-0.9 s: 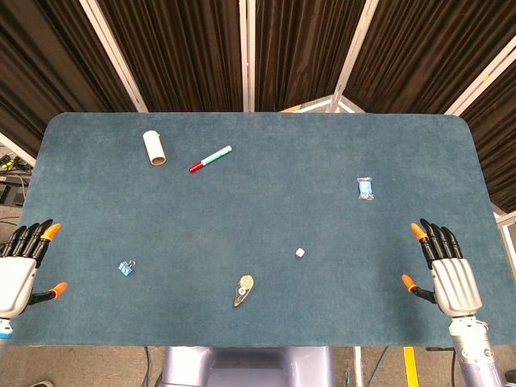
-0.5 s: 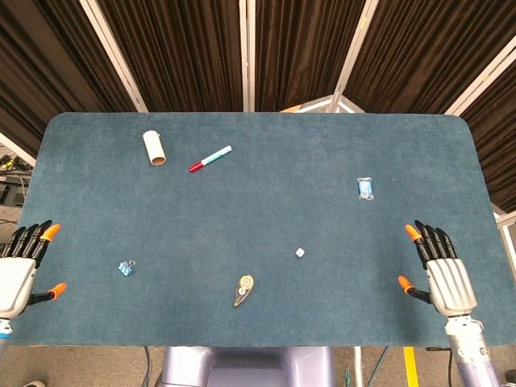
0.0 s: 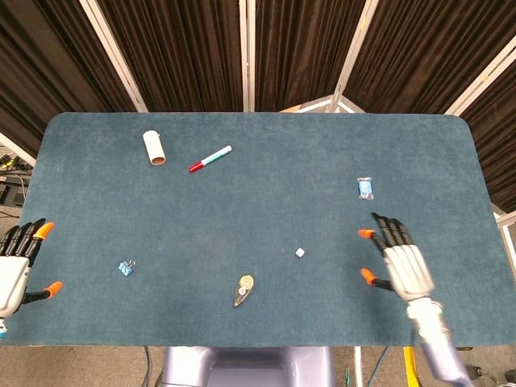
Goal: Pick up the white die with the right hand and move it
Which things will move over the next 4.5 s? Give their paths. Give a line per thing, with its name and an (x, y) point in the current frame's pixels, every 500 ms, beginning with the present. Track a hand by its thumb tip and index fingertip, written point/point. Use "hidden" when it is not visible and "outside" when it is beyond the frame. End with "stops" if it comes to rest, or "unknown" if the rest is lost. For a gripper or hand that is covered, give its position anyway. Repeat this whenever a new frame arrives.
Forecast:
white die: (300, 252) (300, 252) (300, 252) (300, 252) (303, 248) (306, 246) (306, 241) (304, 225) (273, 263) (264, 284)
left robot hand: (60, 283)/(53, 223) (56, 282)/(45, 222) (53, 281)/(40, 220) (53, 281)/(42, 221) (54, 281)/(43, 222) (56, 283)/(45, 222) (57, 284)/(47, 223) (57, 284)/(47, 224) (58, 285)/(48, 225) (59, 285)/(51, 226)
right robot hand: (362, 270)/(360, 233) (309, 268)/(306, 237) (300, 261)/(299, 238) (297, 261)/(296, 239) (300, 254)/(298, 239) (305, 250)/(304, 241) (306, 245)/(305, 236) (309, 229)/(308, 206) (333, 242)/(333, 210) (369, 264)/(371, 219)

